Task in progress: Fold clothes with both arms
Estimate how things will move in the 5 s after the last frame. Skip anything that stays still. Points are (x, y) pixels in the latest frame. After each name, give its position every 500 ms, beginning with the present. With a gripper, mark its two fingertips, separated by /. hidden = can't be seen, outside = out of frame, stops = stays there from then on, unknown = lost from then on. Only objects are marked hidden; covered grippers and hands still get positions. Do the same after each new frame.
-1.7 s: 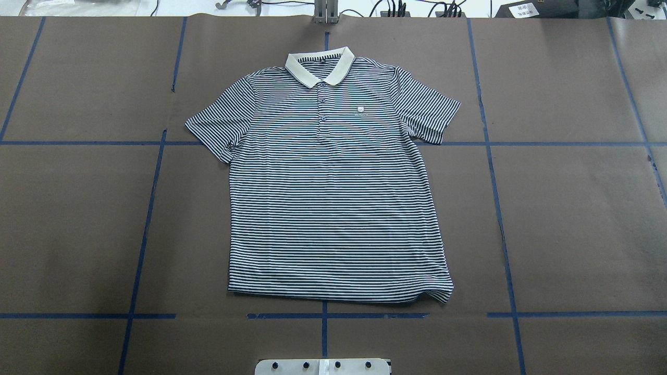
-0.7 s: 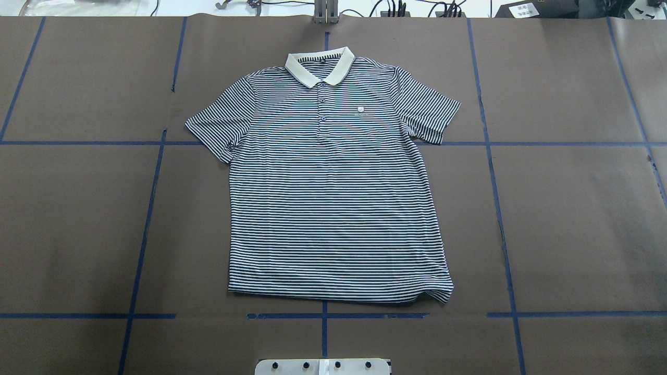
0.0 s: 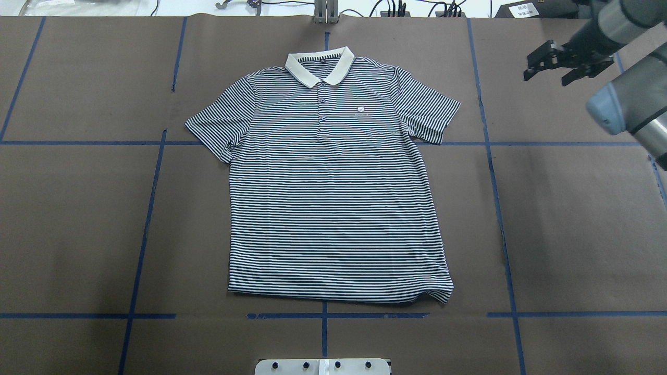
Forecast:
robot's left gripper: outside outside outside outside outside outside outside outside (77, 91)/(111, 89) (167, 102)/(199, 100) (183, 111)/(209, 109)
robot's right gripper: (525, 79)/(560, 84) (455, 90)/(485, 100) (446, 100)/(470, 108) (448, 106)/(460, 110) (436, 97)/(437, 97) (386, 94)/(386, 94) (365, 96)/(365, 96) (346, 86)/(367, 91) (363, 87)/(397, 97) (398, 107)/(432, 117) (400, 109)/(434, 120)

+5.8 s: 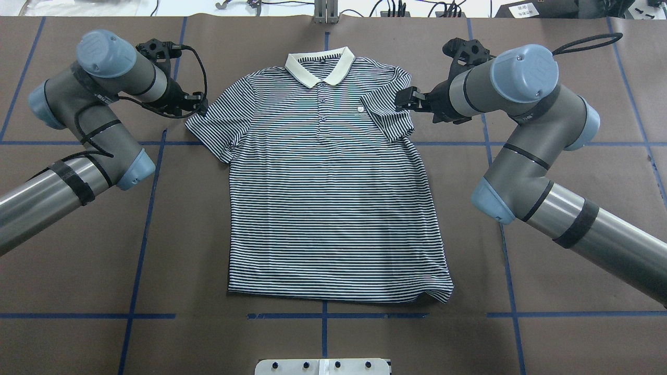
robot's left gripper: (182, 115)/(205, 114) (187, 117)/(198, 116) (194, 117)/(195, 117) (225, 114)/(225, 114) (263, 100)/(263, 100) (273, 96)/(274, 96) (275, 97)/(285, 95) (256, 126)/(282, 119) (248, 141)/(274, 134) stops
robot's right gripper: (398, 108)/(432, 118) (398, 107)/(432, 118) (399, 108)/(433, 119) (399, 110)/(433, 120) (400, 111)/(433, 122) (399, 113)/(432, 123) (398, 115)/(432, 125) (419, 160)/(453, 176) (431, 225)/(464, 246) (423, 262)/(452, 284) (429, 267)/(458, 288)

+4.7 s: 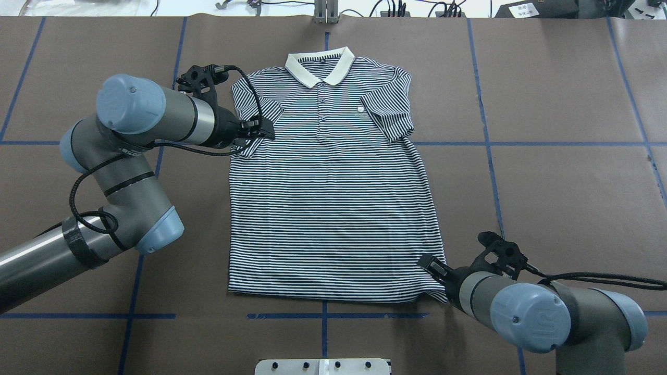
robot's left gripper: (247, 142)/(273, 135) (247, 143)/(273, 136) (247, 143)/(274, 137) (248, 143)/(275, 136) (252, 148)/(278, 139) (231, 221)/(260, 211) (224, 275)/(252, 263) (226, 286)/(252, 277) (227, 289)/(248, 281) (232, 288)/(243, 284) (238, 287)/(238, 287)
robot's right gripper: (425, 265)/(454, 287) (432, 269)/(460, 290) (437, 276)/(458, 291) (444, 289)/(444, 289) (441, 283)/(442, 283) (443, 274)/(444, 275) stops

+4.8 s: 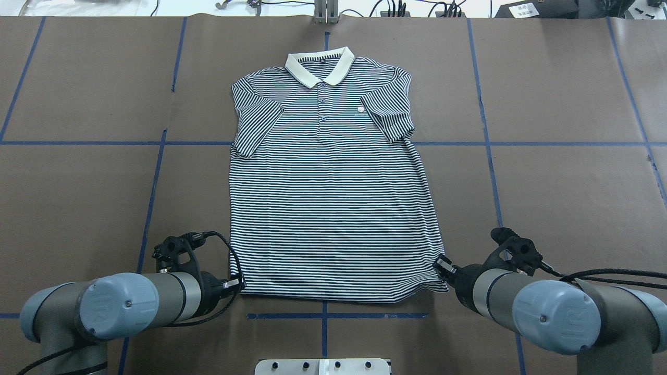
striped polo shirt: (329, 183) (334, 195) (335, 182) (331, 152) (328, 141) (328, 138) stops
robot's left gripper: (237, 287)/(238, 286) (235, 289)/(235, 289) (229, 260)/(230, 260) (232, 173)/(232, 173) (230, 127)/(231, 127) (230, 117)/(231, 117) (229, 117)/(239, 114) (226, 109)/(247, 104) stops
robot's right gripper: (442, 274)/(443, 274) (460, 286)/(461, 287) (478, 253)/(478, 254) (443, 166)/(444, 167) (427, 110)/(427, 111) (419, 94)/(419, 94) (410, 90)/(419, 96) (404, 94)/(424, 107) (410, 141)/(436, 158) (407, 165)/(432, 183) (410, 174)/(433, 190)

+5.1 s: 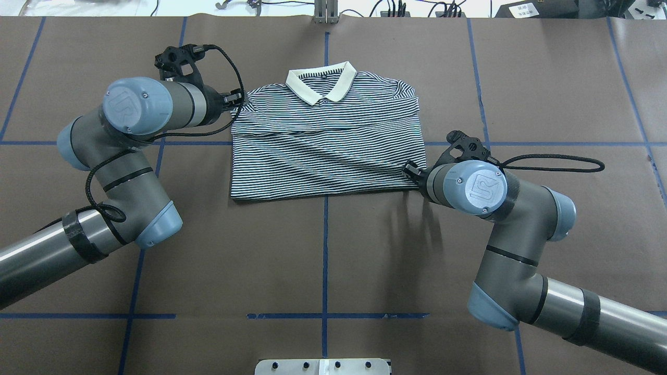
striped polo shirt: (327, 135) (339, 149) (351, 165) (371, 208) (390, 251) (398, 270) (398, 270) (398, 270) (398, 270) (376, 249) (343, 219)
robot's left gripper: (222, 108)/(244, 101) (221, 108)/(243, 102) (222, 108)/(243, 102) (228, 105)/(249, 99) (241, 138)/(263, 129) (258, 216)/(279, 206) (260, 251)/(280, 242) (262, 256)/(282, 248) (267, 251)/(281, 246) (267, 224)/(267, 224) (249, 131)/(249, 130)
robot's right gripper: (411, 176)/(430, 189) (420, 183)/(421, 183) (448, 241)/(449, 242) outside outside (442, 230)/(478, 259) (446, 182)/(481, 208) stops

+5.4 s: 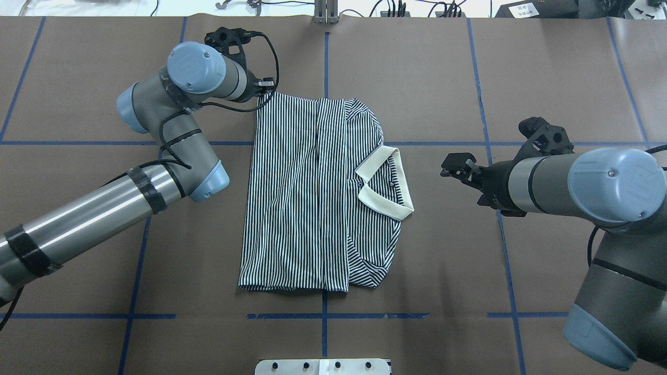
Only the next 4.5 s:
robot's left gripper: (259, 94)/(260, 94) (253, 81)/(266, 80) (222, 101)/(238, 99) (205, 113)/(221, 111) (203, 115)/(219, 113) stops
robot's right gripper: (444, 173)/(478, 199) (423, 166)/(457, 192) (368, 167)/(405, 186) (337, 207)/(377, 213) (328, 245)/(363, 237) (325, 266)/(347, 254) (321, 284)/(343, 269) (318, 289)/(338, 275) (324, 284)/(331, 279) (332, 271)/(332, 271)

